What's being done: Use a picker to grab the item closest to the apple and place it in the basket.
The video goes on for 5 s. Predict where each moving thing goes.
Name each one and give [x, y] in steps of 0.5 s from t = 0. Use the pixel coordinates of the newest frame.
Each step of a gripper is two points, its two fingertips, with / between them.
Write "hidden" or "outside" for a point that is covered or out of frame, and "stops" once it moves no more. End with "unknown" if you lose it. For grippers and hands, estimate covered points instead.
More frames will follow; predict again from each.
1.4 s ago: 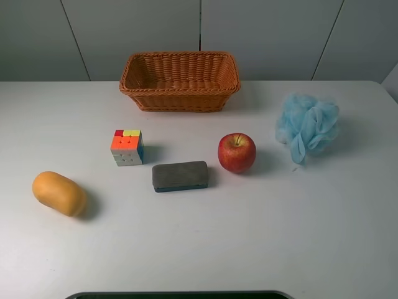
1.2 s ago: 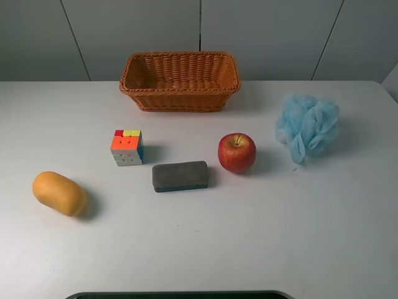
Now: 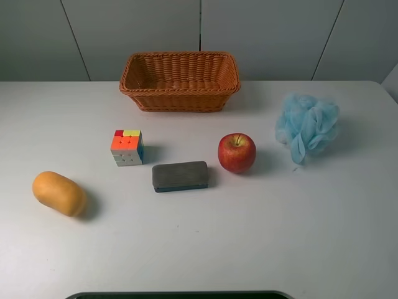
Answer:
grey and blue board eraser: [180, 176] [180, 176] [180, 176] [180, 176] [180, 176] [180, 176] [180, 177] [179, 167] [181, 112] [183, 56] [178, 51]
black robot gripper: outside outside [86, 112]/[82, 98] [161, 155]/[159, 136] [180, 181]/[176, 155] [182, 194]/[176, 164] [182, 194]/[176, 167] [182, 181]/[176, 158] [186, 126]/[176, 104] [190, 71]/[175, 50] [186, 61]/[170, 44]

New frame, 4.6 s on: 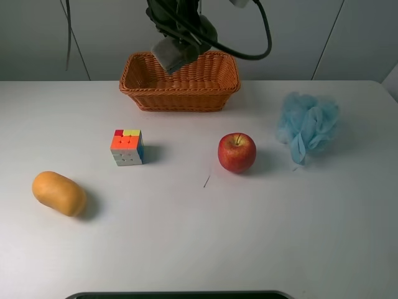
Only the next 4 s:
grey and blue board eraser: [183, 45] [177, 52] [179, 61] [185, 80] [191, 84] stops
black robot gripper: [191, 60]/[175, 39] [185, 62]/[169, 46] [189, 66]/[167, 51] [191, 62]/[156, 48] [172, 33]/[137, 22] outside outside outside outside

